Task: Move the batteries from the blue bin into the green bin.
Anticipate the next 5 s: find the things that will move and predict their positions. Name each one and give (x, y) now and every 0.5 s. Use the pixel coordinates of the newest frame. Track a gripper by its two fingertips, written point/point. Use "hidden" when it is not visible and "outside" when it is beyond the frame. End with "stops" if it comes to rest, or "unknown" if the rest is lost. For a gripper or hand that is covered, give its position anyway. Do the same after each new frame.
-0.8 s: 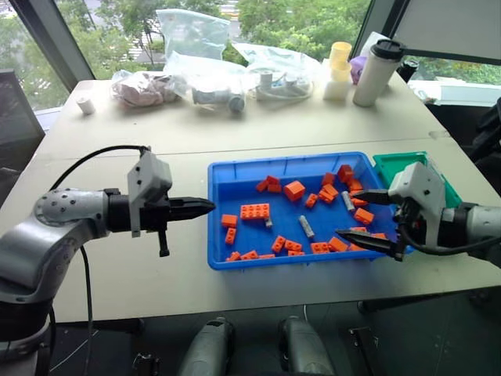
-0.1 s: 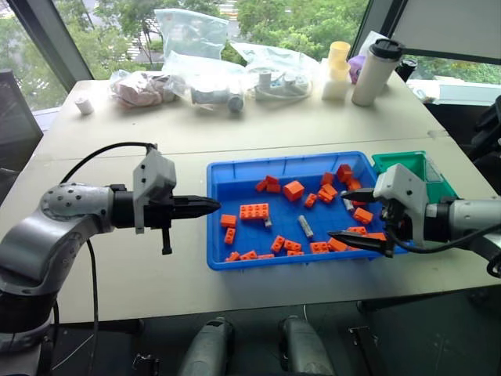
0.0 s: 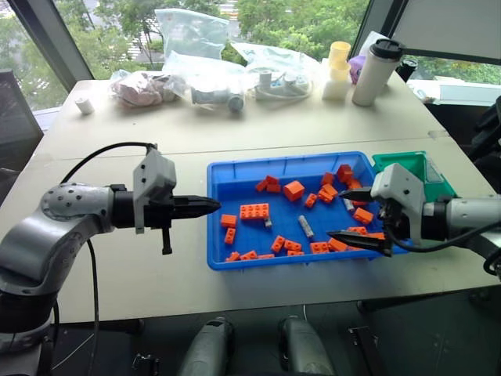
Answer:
gray battery: (267, 218) (265, 217) hidden hidden (264, 204) (263, 206) (263, 206) (317, 183) (403, 181) (407, 211) hidden
long orange brick: (254, 211) (252, 211) (243, 209) (232, 196) (225, 182) (227, 187) stops
left gripper: (221, 204)/(221, 207) (222, 204)/(222, 207) (221, 205)/(221, 207) (221, 205)/(221, 207) (224, 202)/(224, 205) (225, 200)/(225, 202) (227, 199)/(227, 201) (233, 201)/(233, 203) (242, 207)/(242, 209) stops
right gripper: (338, 195)/(326, 233) (282, 187)/(276, 222) (261, 197)/(259, 216) (244, 191)/(243, 202) (241, 170)/(238, 190) (257, 177)/(248, 205) (269, 196)/(260, 215) (320, 182)/(316, 189) (408, 180)/(403, 186) (354, 171)/(332, 188) (310, 198)/(293, 225)

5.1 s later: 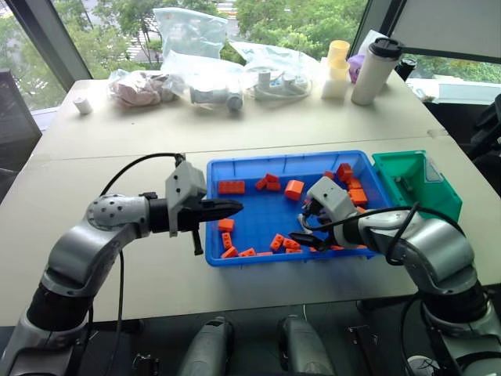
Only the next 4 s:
gray battery: hidden hidden (405, 213) (405, 213) hidden hidden (413, 218) (419, 215) (417, 211)
gray battery: (305, 225) (309, 218) (403, 187) (415, 200) hidden hidden (420, 210) (424, 210) (425, 208)
gray battery: hidden hidden (341, 197) (341, 197) (344, 198) (347, 200) (395, 167) hidden hidden
left gripper: (243, 205)/(243, 208) (243, 205)/(243, 208) (246, 204)/(246, 206) (249, 202)/(249, 205) (251, 201)/(251, 204) (254, 201)/(254, 203) stops
right gripper: (303, 207)/(288, 235) (310, 213)/(304, 223) (405, 184)/(401, 191) (388, 158)/(362, 177) (359, 168)/(336, 191) (337, 186)/(322, 211) (391, 161)/(384, 169) (427, 161)/(416, 177) (433, 171)/(410, 190)

